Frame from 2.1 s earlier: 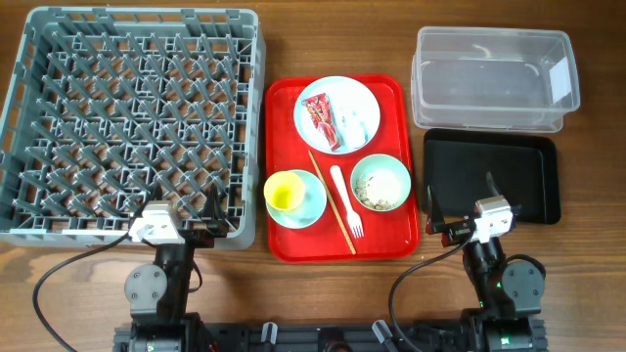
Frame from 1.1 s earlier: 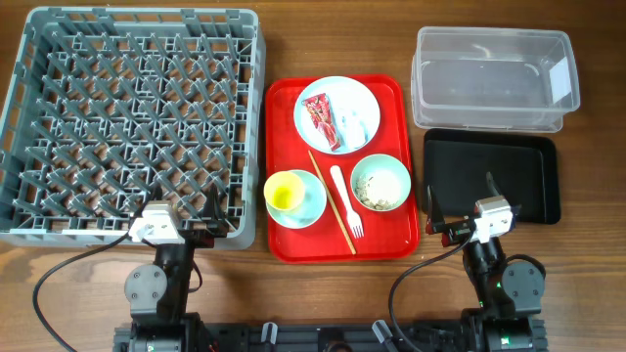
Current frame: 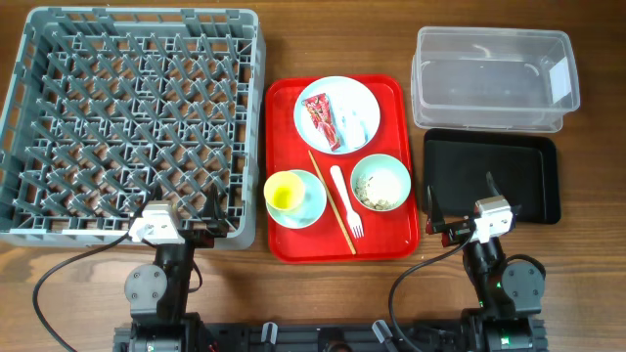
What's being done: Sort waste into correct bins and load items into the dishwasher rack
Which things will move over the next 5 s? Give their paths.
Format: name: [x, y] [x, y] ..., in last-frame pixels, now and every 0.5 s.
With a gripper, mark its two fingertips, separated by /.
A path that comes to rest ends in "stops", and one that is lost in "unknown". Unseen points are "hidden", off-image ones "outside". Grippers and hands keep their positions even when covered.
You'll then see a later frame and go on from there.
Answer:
crumpled white napkin: [352, 126] [352, 126] [352, 126] [352, 126] [352, 126] hidden hidden hidden [455, 35] [450, 60] [445, 84]
robot's left gripper: [161, 186]/[212, 185] [160, 187]/[211, 185] [154, 158]/[206, 152] [158, 149]/[209, 140] stops
robot's right gripper: [431, 186]/[485, 174] [431, 185]/[485, 174] [434, 166]/[487, 157] [419, 121]/[468, 111] [415, 103]/[462, 98] [355, 79]/[397, 72] [341, 131]/[363, 129] [358, 134]/[358, 134] [455, 59]/[463, 62] [369, 62]/[404, 67] [312, 130]/[345, 124]

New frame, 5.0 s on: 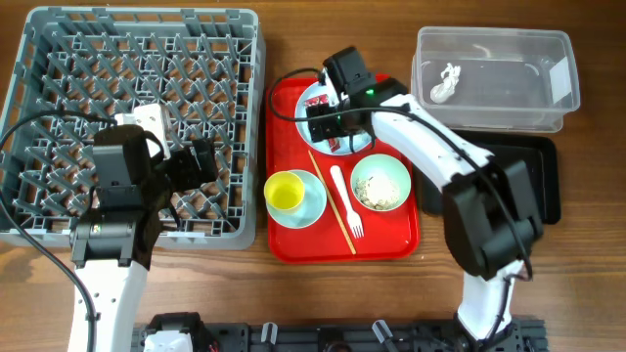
red wrapper: [322, 120] [328, 114] [402, 98] [491, 98] hidden [520, 102] [520, 102] [520, 102] hidden hidden [520, 102]
pale green bowl: [380, 182] [380, 182] [380, 182] [380, 182] [380, 182] [380, 182] [380, 182] [378, 185] [403, 167] [429, 149] [434, 143]
rice and food scraps: [378, 190] [378, 190] [378, 190] [378, 190] [378, 190] [378, 190] [378, 190] [377, 193] [404, 174] [432, 156] [441, 153]
robot's right gripper: [311, 128]/[344, 122] [333, 139]/[334, 139] [412, 75]/[413, 75] [435, 60]/[461, 75] [373, 135]/[402, 139] [335, 169]/[362, 174] [342, 176]/[355, 179] [350, 179]/[351, 179] [361, 163]/[362, 164] [411, 132]/[411, 132] [427, 125]/[427, 126]

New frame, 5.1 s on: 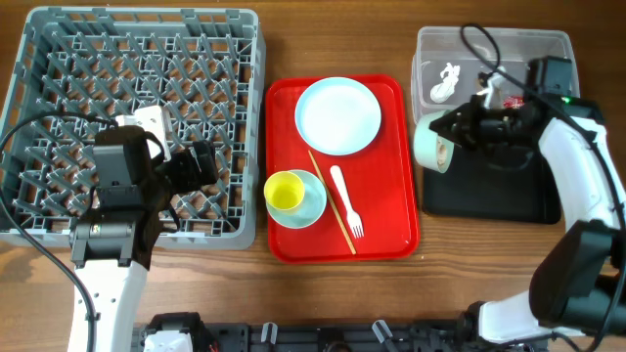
pale green bowl: [433, 142] [455, 138] [490, 132] [506, 130] [500, 139] [490, 150] [427, 100] [385, 103] [352, 115] stops
rice and food scraps: [442, 153] [459, 173] [471, 170] stops
robot's right gripper: [433, 127]/[433, 127] [467, 121]/[467, 121] [514, 115]/[514, 116] [537, 113]/[537, 114] [502, 144]/[502, 145] [499, 131]/[499, 131] [411, 98]/[412, 98] [339, 112]/[340, 112] [327, 115]/[327, 115] [317, 130]/[333, 127] [298, 161]/[323, 155]

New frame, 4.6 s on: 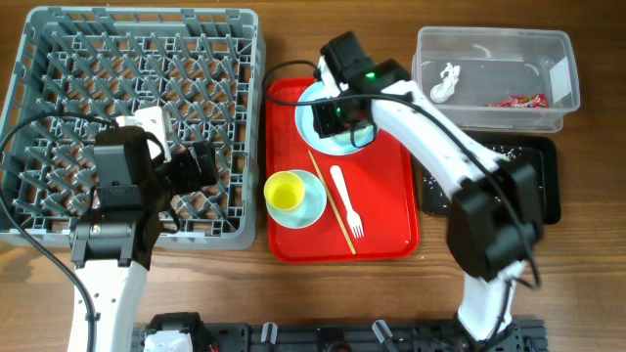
yellow cup: [285, 192] [285, 192] [291, 190] [304, 159] [309, 111] [300, 97] stops
robot's left gripper: [160, 155]/[211, 147] [160, 155]/[211, 147] [160, 155]/[211, 147] [166, 155]/[216, 147] [218, 118]/[253, 113] [284, 91]/[295, 116] [291, 102]/[296, 126] [280, 98]/[285, 124] [286, 100]/[290, 127] stops
robot's right gripper: [315, 126]/[335, 122] [292, 176]/[317, 169] [306, 192]/[307, 192] [320, 165]/[320, 165] [347, 96]/[347, 96] [319, 101]/[319, 101] [315, 102]/[315, 102] stops

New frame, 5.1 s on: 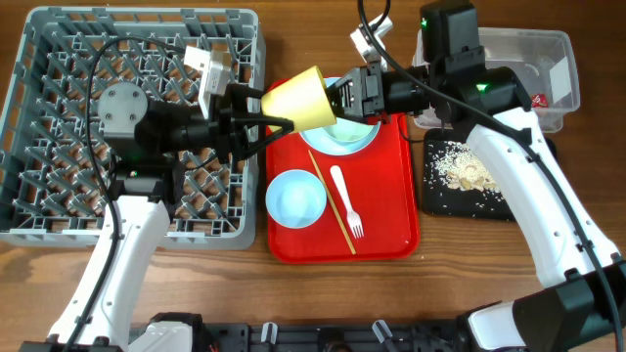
yellow cup: [299, 101] [284, 100] [223, 106] [164, 143] [164, 164] stops
light blue bowl: [296, 198] [296, 198] [296, 198] [296, 198] [296, 198] [296, 198] [296, 198] [296, 198] [294, 192] [240, 139] [211, 110]
robot's left gripper: [288, 106]/[290, 123] [269, 103]/[276, 114] [210, 127]/[229, 121] [148, 161]/[172, 149] [151, 177]/[174, 165] [152, 172]/[177, 159] [148, 151]/[194, 128] [281, 169]/[323, 175] [322, 203]/[323, 203] [298, 141]/[299, 141] [211, 101]/[211, 101]
robot's right gripper: [313, 103]/[317, 107] [328, 99]/[347, 108] [366, 109]/[391, 118] [435, 124]/[465, 137] [438, 128]/[471, 141] stops

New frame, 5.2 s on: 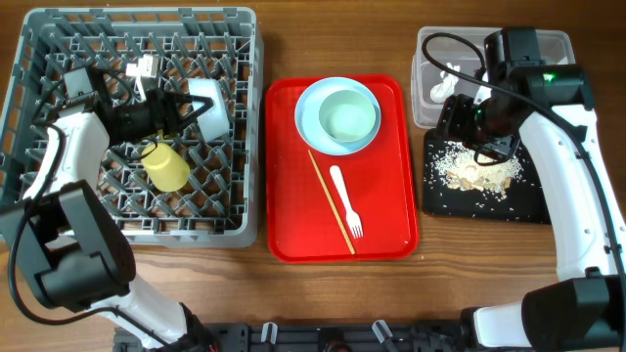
pale green bowl: [347, 115] [347, 115] [347, 115] [347, 115] [336, 117] [308, 104] [248, 44] [212, 50] [197, 68] [194, 74] [190, 80]
light blue bowl: [209, 109] [192, 127] stops
light blue plate: [337, 115] [337, 115] [337, 115] [337, 115] [332, 118] [324, 121] stops
robot's left gripper: [212, 102]/[212, 102] [171, 121]/[172, 104] [178, 99]/[201, 96] [291, 75]/[336, 90] [336, 130]/[364, 145] [337, 137]/[337, 137] [254, 51]/[254, 51] [221, 48]/[221, 48] [190, 60]/[191, 55] [132, 72]/[126, 55] [198, 74]/[221, 52]
robot's right gripper: [438, 132]/[472, 146] [438, 133]/[473, 146] [438, 133]/[473, 147] [456, 136]/[497, 156] [471, 135]/[511, 158] stops

